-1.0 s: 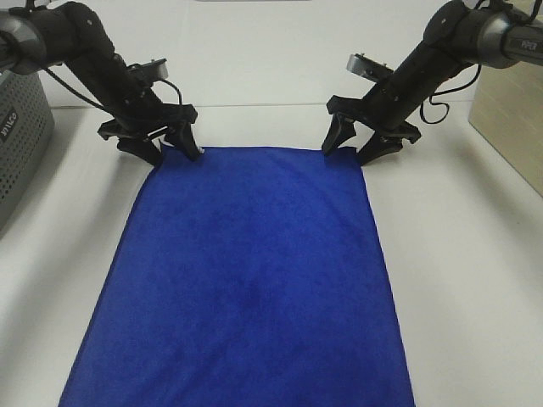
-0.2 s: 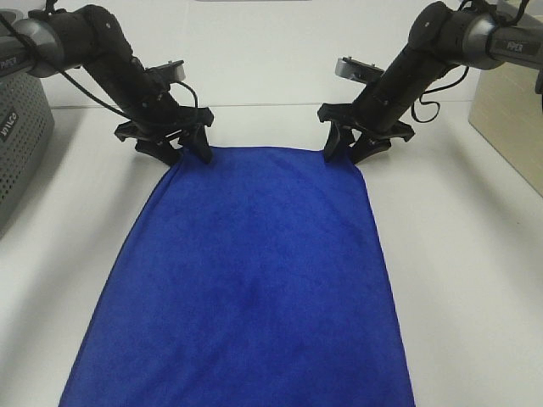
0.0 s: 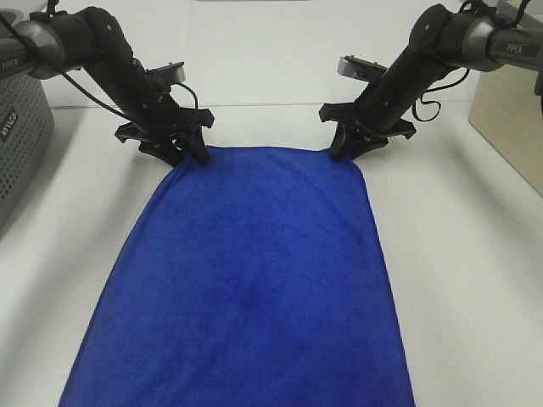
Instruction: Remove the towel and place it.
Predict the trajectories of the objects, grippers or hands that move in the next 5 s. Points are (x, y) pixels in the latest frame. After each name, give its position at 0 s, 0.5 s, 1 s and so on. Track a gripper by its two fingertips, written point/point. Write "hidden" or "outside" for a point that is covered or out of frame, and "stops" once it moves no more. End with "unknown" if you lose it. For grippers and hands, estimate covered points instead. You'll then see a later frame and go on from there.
blue towel: (248, 288) (248, 285) (249, 282) (248, 276) (244, 267) (244, 265) (242, 267) (242, 270) stops
left gripper: (180, 164)/(205, 162) (186, 152)/(203, 149) (191, 140)/(201, 137) (198, 118)/(203, 114) (207, 83)/(213, 77) (206, 85)/(211, 80) (205, 84)/(211, 79) (206, 99)/(211, 94) (198, 104)/(209, 94) outside outside
right gripper: (333, 158)/(351, 158) (335, 148)/(348, 149) (337, 139)/(345, 141) (331, 121)/(335, 125) (312, 88)/(315, 95) (309, 81)/(312, 89) (307, 92)/(310, 99) (307, 96)/(310, 103) (307, 82)/(321, 94) outside outside

